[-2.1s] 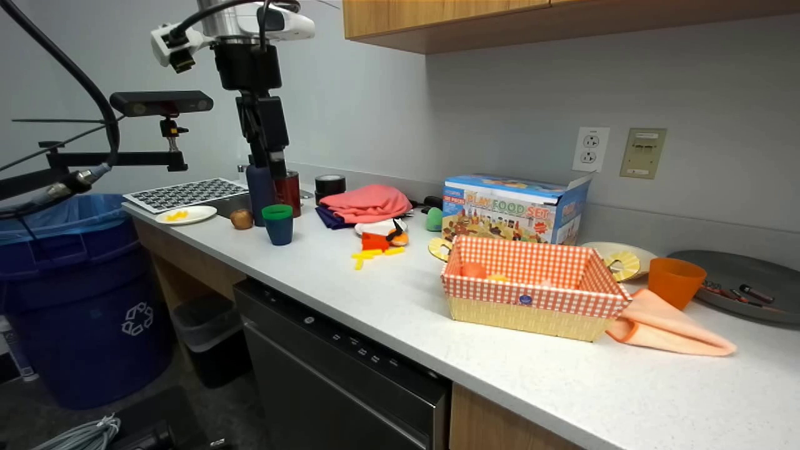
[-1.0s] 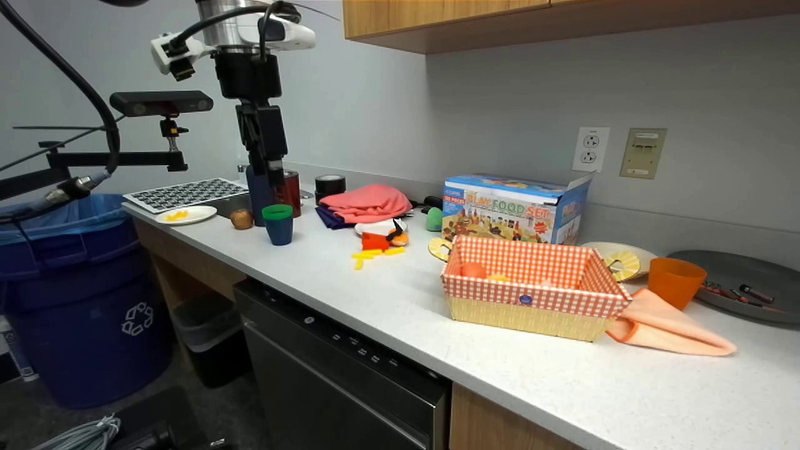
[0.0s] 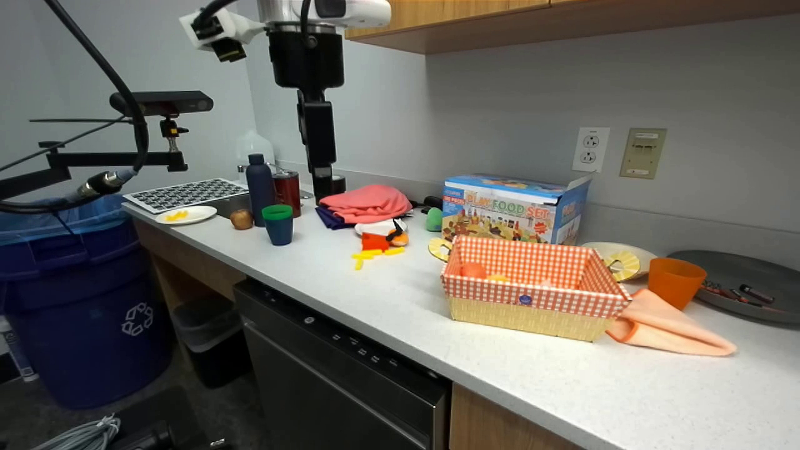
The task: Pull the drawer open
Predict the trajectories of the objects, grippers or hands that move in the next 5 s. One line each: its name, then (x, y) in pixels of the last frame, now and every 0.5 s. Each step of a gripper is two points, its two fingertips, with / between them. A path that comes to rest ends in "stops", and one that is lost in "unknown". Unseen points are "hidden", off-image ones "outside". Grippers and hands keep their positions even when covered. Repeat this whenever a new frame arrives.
gripper: (324, 192)/(317, 172) (339, 239)/(343, 205) (336, 248)/(345, 211) (364, 262)/(377, 220) (445, 331)/(464, 276) (508, 434)/(529, 365) outside outside outside outside outside

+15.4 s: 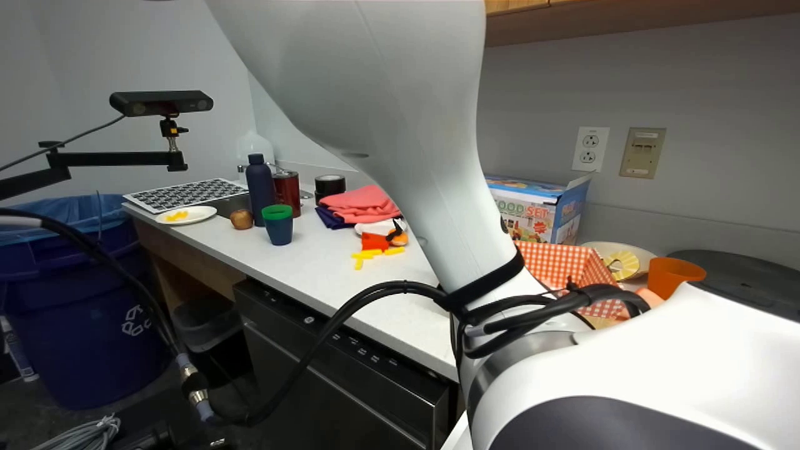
gripper: outside outside outside outside outside outside outside/(562, 431) outside/(539, 413) stops

